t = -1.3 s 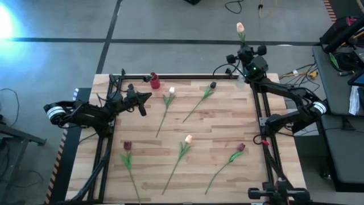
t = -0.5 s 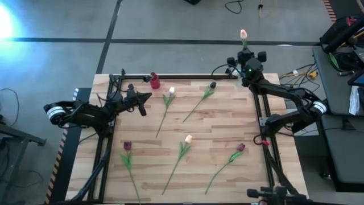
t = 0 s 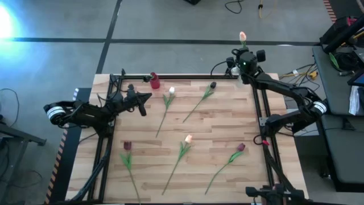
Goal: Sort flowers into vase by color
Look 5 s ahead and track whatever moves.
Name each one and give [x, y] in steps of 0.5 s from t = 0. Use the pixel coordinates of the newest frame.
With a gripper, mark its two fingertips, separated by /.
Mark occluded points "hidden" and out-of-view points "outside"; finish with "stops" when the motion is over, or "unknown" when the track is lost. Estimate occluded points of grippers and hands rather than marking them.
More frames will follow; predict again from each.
robot's left gripper: [152, 94]/[152, 94] [152, 95]/[152, 95] [153, 95]/[153, 95] [156, 98]/[156, 98] [160, 101]/[160, 101] [164, 107]/[164, 107] [162, 113]/[162, 113] [154, 121]/[154, 121] [139, 141]/[139, 141] [131, 162]/[131, 162] [125, 155]/[126, 155]
robot's right gripper: [244, 49]/[245, 49] [244, 52]/[250, 50] [244, 44]/[249, 43] [225, 51]/[225, 51] [204, 65]/[204, 65] [195, 95]/[195, 95] [197, 117]/[197, 117] [198, 120]/[198, 120] [199, 121]/[199, 121] stops

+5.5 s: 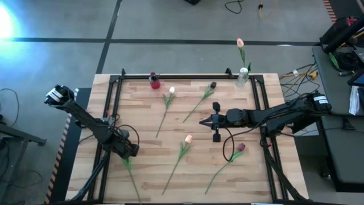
dark red tulip: [130, 167] [139, 150] [139, 94] [140, 58] [144, 49] [145, 47] [144, 48] [144, 48] [146, 49] [148, 52] [150, 58]
robot's left gripper: [125, 152]/[128, 153] [142, 134]/[143, 134] [139, 82]/[139, 82] [135, 43]/[135, 43] [142, 34]/[142, 34] [141, 33]/[141, 33] [141, 36]/[141, 36] [141, 34]/[141, 34] [142, 35]/[142, 35] [144, 39]/[144, 39] [148, 47]/[148, 47]
robot's right gripper: [199, 123]/[199, 123] [198, 122]/[198, 122] [199, 115]/[199, 115] [198, 110]/[198, 110] stops

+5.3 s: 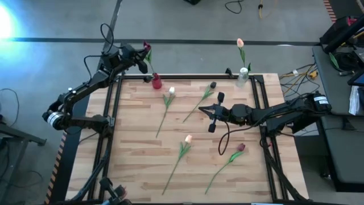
dark red tulip: [151, 61] [153, 66] [153, 69] [152, 70] [149, 67] [148, 65] [148, 64] stops
robot's left gripper: [148, 50]/[149, 50] [150, 54]/[152, 57] [148, 55]/[152, 60] [148, 57]/[151, 63] [142, 55]/[146, 60] [138, 65]/[142, 70] [145, 83]/[147, 86] [151, 91]/[151, 92] [154, 93]/[154, 93] [162, 104]/[162, 104] [164, 109]/[164, 110]
robot's right gripper: [199, 108]/[199, 108] [199, 108]/[199, 108] [199, 109]/[199, 109] [199, 109]/[199, 109] [199, 109]/[199, 109] [199, 109]/[199, 109] [202, 103]/[202, 103] [209, 103]/[211, 102] [207, 107]/[211, 106] [203, 110]/[208, 108] [203, 109]/[207, 106]

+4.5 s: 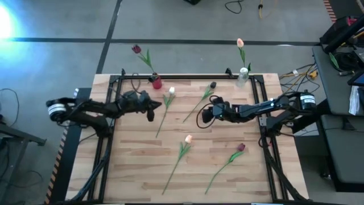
white tulip: [166, 108] [167, 107] [168, 106] [166, 108] [166, 108] [166, 108] [167, 107] [169, 106] [171, 106] [175, 106] [176, 106]
robot's left gripper: [162, 104]/[162, 104] [164, 109]/[164, 110] [168, 108]/[170, 110] [167, 110]/[167, 110] [163, 110]/[163, 110] [164, 108]/[167, 111] [167, 108]/[169, 109] [168, 107]/[168, 107] [170, 108]/[170, 108] [174, 109]/[174, 109] [178, 109]/[178, 109]
robot's right gripper: [203, 110]/[208, 108] [203, 109]/[207, 106] [203, 110]/[207, 106] [203, 110]/[207, 106] [201, 112]/[204, 108] [199, 115]/[202, 110] [199, 115]/[202, 110] [198, 115]/[201, 110] [187, 117]/[188, 112] [176, 108]/[178, 102] [173, 102]/[174, 102]

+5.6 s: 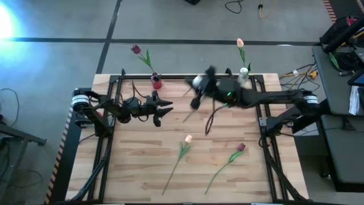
white tulip: [192, 86] [248, 38] [250, 36] [253, 35] [255, 33] [256, 36] [257, 42] [259, 46] [260, 46] [259, 46] [256, 51]
robot's right gripper: [186, 80]/[186, 80] [245, 29]/[245, 29] [257, 25]/[257, 24] [253, 21]/[254, 21] [254, 25]/[254, 25] [258, 30]/[258, 30] [257, 35]/[257, 35] [262, 36]/[262, 36] [261, 36]/[261, 36] [260, 36]/[260, 36] [258, 40]/[258, 40]

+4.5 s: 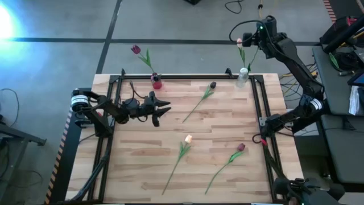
white tulip: [259, 46] [256, 51] [254, 55] [253, 55] [252, 56] [252, 57] stops
robot's left gripper: [171, 103]/[171, 107] [171, 103]/[171, 107] [171, 103]/[171, 107] [171, 103]/[171, 107] [171, 103]/[171, 107] [171, 103]/[171, 107] [171, 104]/[171, 108] [171, 104]/[172, 108] [182, 112]/[182, 114] [190, 116]/[190, 116] [198, 110]/[199, 113]
robot's right gripper: [260, 36]/[260, 36] [258, 40]/[258, 40] [257, 47]/[257, 47] [253, 45]/[259, 45] [250, 43]/[257, 42] [254, 38]/[256, 38] [252, 40]/[252, 40] [251, 40]/[251, 40] [238, 58]/[238, 58] [233, 82]/[233, 82] [227, 96]/[227, 96]

